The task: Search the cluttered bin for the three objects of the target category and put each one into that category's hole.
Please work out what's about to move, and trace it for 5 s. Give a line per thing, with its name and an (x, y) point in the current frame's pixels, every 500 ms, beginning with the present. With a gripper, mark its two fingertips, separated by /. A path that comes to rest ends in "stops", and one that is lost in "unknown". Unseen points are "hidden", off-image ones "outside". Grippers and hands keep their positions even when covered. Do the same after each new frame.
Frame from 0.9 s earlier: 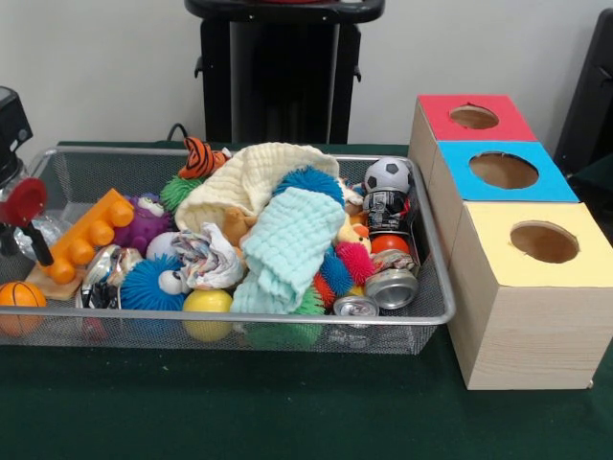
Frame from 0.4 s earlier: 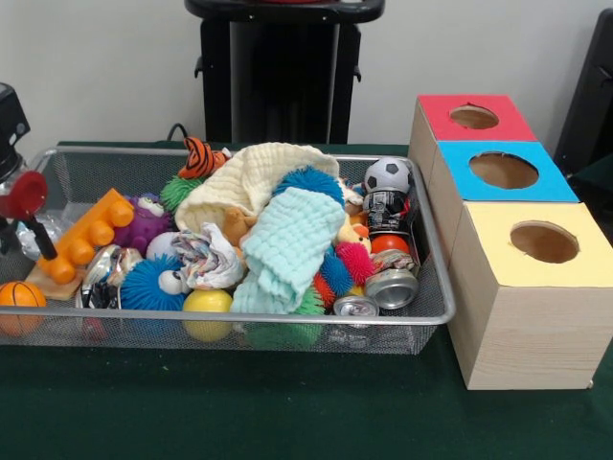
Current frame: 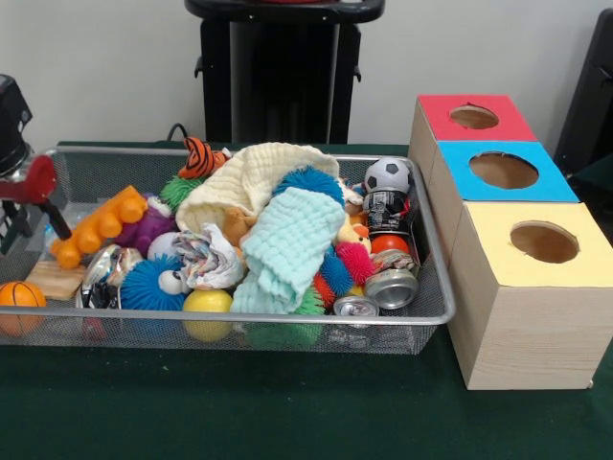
orange toy building block: (99, 227) (93, 227) (86, 229) (86, 229) (86, 230) (85, 232) (84, 235) stops
crushed clear plastic bottle: (71, 232) (73, 231) (73, 230) (73, 230) (72, 228) (72, 228) (79, 212) (83, 207) (81, 214) stops
robot gripper: (27, 234)/(66, 237) (35, 227)/(76, 221) (35, 227)/(76, 218) (35, 227)/(76, 218) (40, 238)/(80, 225) (40, 242)/(80, 227) (52, 244)/(87, 229) (63, 244)/(86, 234) (65, 236)/(76, 233) (56, 218)/(68, 215) (9, 172)/(53, 168)

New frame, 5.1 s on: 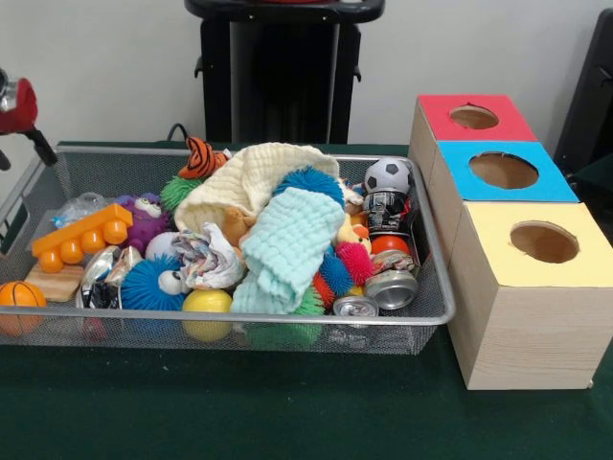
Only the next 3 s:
robot gripper: (4, 168)/(52, 163) (0, 167)/(35, 165) (0, 177)/(35, 174) (10, 174)/(54, 171) (36, 162)/(79, 156) (54, 168)/(96, 162) (62, 179)/(102, 173)

